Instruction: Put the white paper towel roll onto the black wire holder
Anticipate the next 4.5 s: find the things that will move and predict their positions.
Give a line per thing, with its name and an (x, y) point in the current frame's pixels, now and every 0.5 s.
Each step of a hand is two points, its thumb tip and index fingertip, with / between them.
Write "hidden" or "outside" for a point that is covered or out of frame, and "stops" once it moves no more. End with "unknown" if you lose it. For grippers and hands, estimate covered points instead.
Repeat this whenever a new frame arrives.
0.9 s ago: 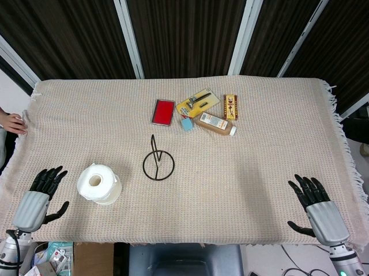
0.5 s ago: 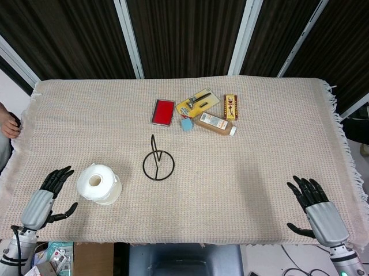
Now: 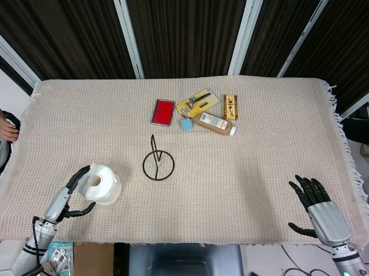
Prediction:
white paper towel roll: (99, 184) (101, 182) (98, 179) (87, 163) (110, 140) (145, 127) (154, 130) (155, 135) (153, 151) (150, 159)
left robot hand: (95, 202)/(90, 168) (101, 197)/(96, 167) (98, 190)/(93, 165) (87, 177)/(78, 153) (110, 160)/(100, 131) (145, 149)/(141, 118) (155, 151)/(155, 121) (155, 154)/(157, 125) (153, 156)/(153, 124) (111, 180)/(108, 149)

